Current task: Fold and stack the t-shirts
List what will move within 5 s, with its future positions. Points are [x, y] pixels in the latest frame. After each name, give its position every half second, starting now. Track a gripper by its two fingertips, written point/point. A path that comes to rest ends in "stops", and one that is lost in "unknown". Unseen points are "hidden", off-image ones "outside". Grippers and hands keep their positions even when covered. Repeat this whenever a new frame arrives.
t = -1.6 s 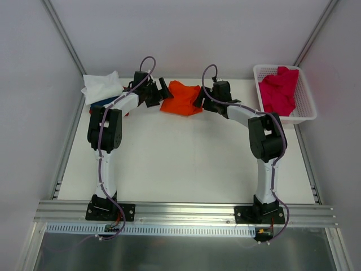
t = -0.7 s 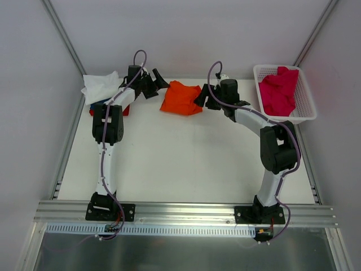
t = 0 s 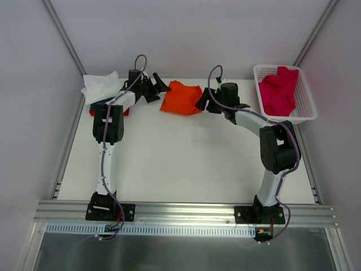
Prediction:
orange t-shirt: [182, 99] [183, 98] [187, 98] [190, 106] [191, 127] [192, 135] [192, 135] [193, 136] [194, 138] stops
robot's left gripper: [161, 98]/[171, 90] [164, 105]/[173, 96] [175, 102]/[178, 98] [177, 114]/[178, 114] [173, 141]/[181, 135] [167, 133]/[179, 126] [185, 120]/[195, 114] [202, 123]/[209, 115] [209, 119]/[213, 112] [208, 133]/[213, 124] [215, 138]/[220, 131]
robot's right gripper: [196, 105]/[207, 107] [196, 106]/[207, 109] [196, 106]/[206, 109] [197, 107]/[207, 109] [199, 109]/[209, 112] [204, 109]/[214, 112] [213, 105]/[224, 109] [221, 102]/[231, 107] stops

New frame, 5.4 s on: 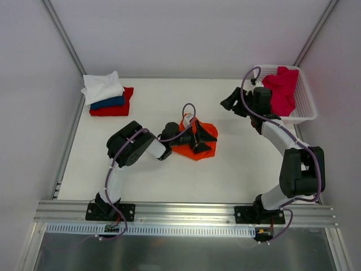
orange t-shirt: [195, 139] [193, 139] [193, 137] [193, 137] [193, 137] [193, 137] [193, 137] [193, 137] [195, 135] [197, 132] [199, 131]
robot's left gripper: [211, 147]/[216, 138] [204, 124]/[209, 117] [194, 133]/[197, 124] [183, 119]/[187, 112] [172, 132]/[180, 126] [171, 120]/[179, 116] [173, 123]/[180, 121] [182, 127]/[186, 126] [185, 122]/[185, 122] [193, 110]/[199, 108] [183, 121]/[194, 116]

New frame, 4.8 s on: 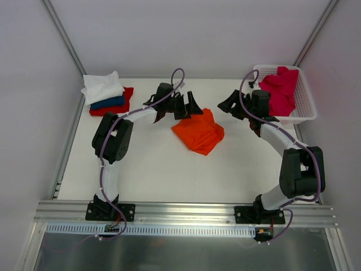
orange t-shirt: [199, 131] [199, 131] [199, 131] [201, 132] [205, 135] [199, 129] [177, 110] [155, 90] [137, 86] [121, 83] [109, 82]
robot's left gripper: [191, 116]/[203, 112] [173, 123]/[185, 117] [173, 122]/[184, 117] [182, 123]/[192, 118] [191, 132]/[193, 131] [193, 127]/[194, 127] [177, 99]/[177, 99] [148, 82]/[148, 81] [118, 63]/[118, 63] [97, 69]/[98, 68] [91, 77]/[92, 77]

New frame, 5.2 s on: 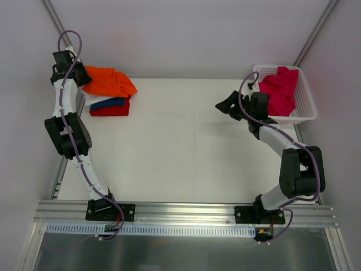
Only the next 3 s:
robot's left gripper: [90, 80]/[91, 80] [83, 91]/[98, 84] [84, 82]/[102, 76] [90, 70]/[109, 65] [103, 86]/[118, 79] [106, 85]/[122, 78] [125, 79]/[143, 75]

